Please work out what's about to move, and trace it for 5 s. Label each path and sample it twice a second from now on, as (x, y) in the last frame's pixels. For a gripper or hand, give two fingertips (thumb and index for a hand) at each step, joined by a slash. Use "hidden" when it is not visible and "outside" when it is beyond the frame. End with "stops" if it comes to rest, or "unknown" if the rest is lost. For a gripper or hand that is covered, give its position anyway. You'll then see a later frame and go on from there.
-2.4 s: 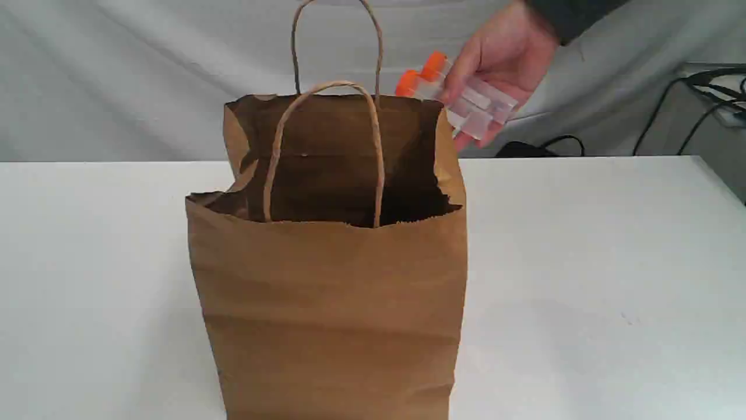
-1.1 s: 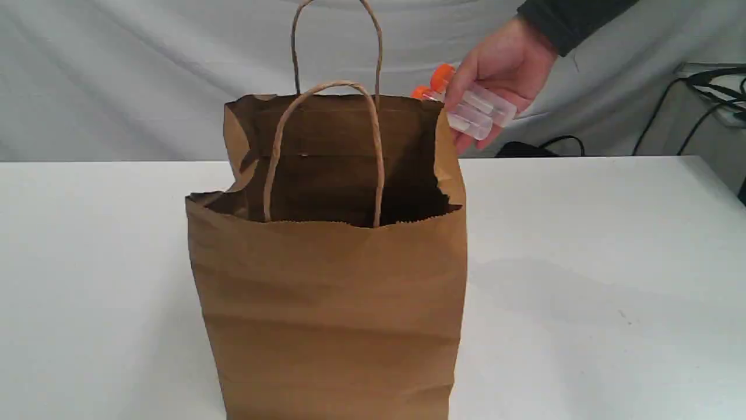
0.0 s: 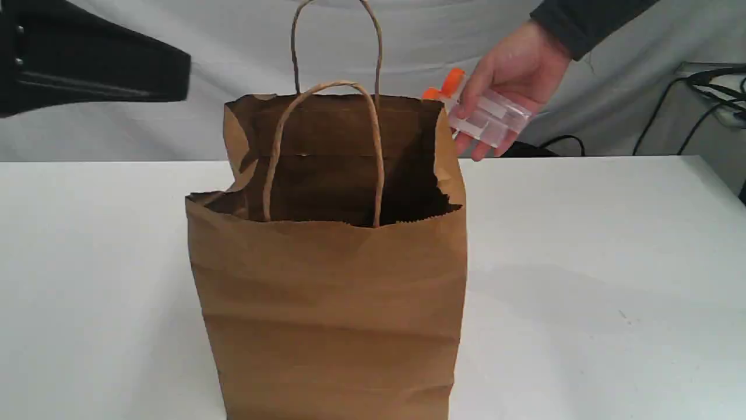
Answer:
brown paper bag: (332, 266) (332, 266) (332, 266) (326, 259) (323, 256) (323, 255) (323, 255) (323, 255) (323, 255) (323, 257) (325, 247)
clear tube with orange cap: (487, 102) (483, 99) (488, 93) (492, 81) (494, 74) (492, 70) (486, 65) (484, 54) (480, 41) (459, 20) (452, 10)
clear tube with orange cap: (465, 118) (463, 120) (470, 116) (474, 102) (479, 95) (476, 90) (467, 85) (466, 73) (462, 60) (442, 40) (437, 24)
human hand: (462, 114)/(448, 139) (465, 117)/(448, 138) (473, 121)/(455, 140) (467, 109)/(452, 121) (461, 105)/(455, 112) (453, 102)/(457, 110) (444, 95)/(457, 105) (443, 83)/(456, 92) (438, 69)/(452, 79) outside outside
robot's left gripper: (170, 84)/(194, 90) (287, 85)/(328, 146) (320, 118)/(341, 143) (327, 114)/(327, 114) stops
robot's right gripper: outside outside outside outside outside outside outside outside (370, 64)/(409, 58) (376, 124)/(413, 109) (385, 133)/(387, 133)

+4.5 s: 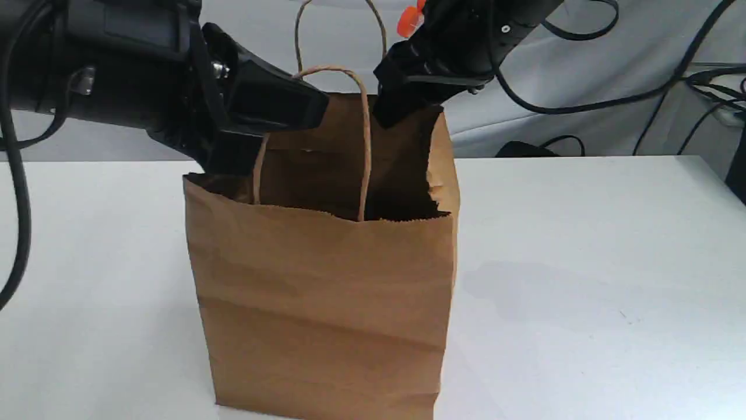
brown paper bag: (323, 257) (325, 247) (287, 202) (265, 194) (263, 193) (288, 181) (309, 161) (328, 142) (333, 166) (334, 202) (336, 238)
clear tube with orange cap: (442, 40) (437, 24) (442, 16) hidden hidden hidden hidden hidden hidden hidden hidden
robot's left gripper: (327, 111)/(327, 111) (327, 111)/(327, 111) (339, 69)/(339, 69) outside outside (314, 10)/(314, 10) (299, 110)/(299, 110) (269, 80)/(269, 80) (209, 79)/(209, 79) (235, 126)/(235, 126) (220, 126)/(254, 124)
robot's right gripper: (376, 124)/(413, 109) (385, 133)/(387, 133) (375, 89)/(375, 89) (391, 120)/(391, 120) (390, 118)/(390, 118) (386, 111)/(386, 111) (400, 24)/(400, 24) (420, 25)/(420, 25) (395, 102)/(396, 102) (408, 141)/(408, 141) (412, 143)/(412, 143)

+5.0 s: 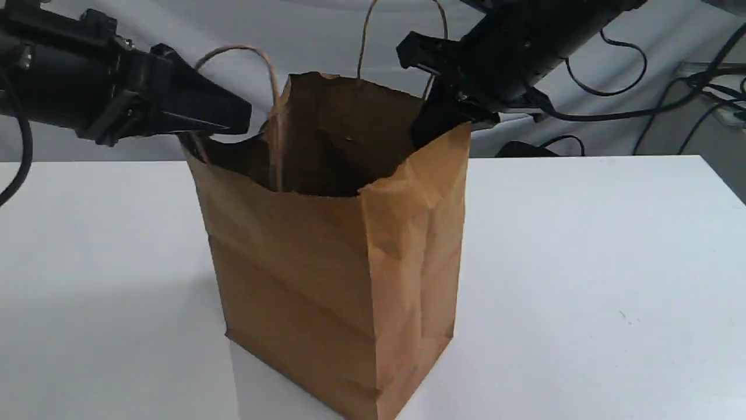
robot's left gripper: (220, 126)/(254, 124) (219, 125)/(256, 124) (218, 123)/(254, 122) (215, 136)/(249, 139) (159, 112)/(198, 128) (57, 90)/(74, 100) outside outside outside outside outside
robot's right gripper: (412, 143)/(412, 143) (398, 139)/(434, 148) (394, 135)/(441, 146) (408, 96)/(457, 107) (428, 57)/(480, 66) outside (607, 21)/(607, 21) (634, 120)/(634, 120) (625, 115)/(625, 115) (625, 115)/(625, 115) (680, 62)/(680, 62)

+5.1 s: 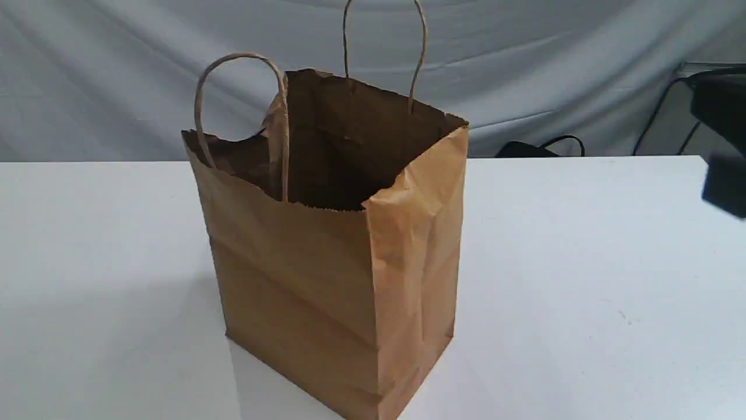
robot's right gripper: (698, 105)/(698, 105) outside outside outside outside outside stops

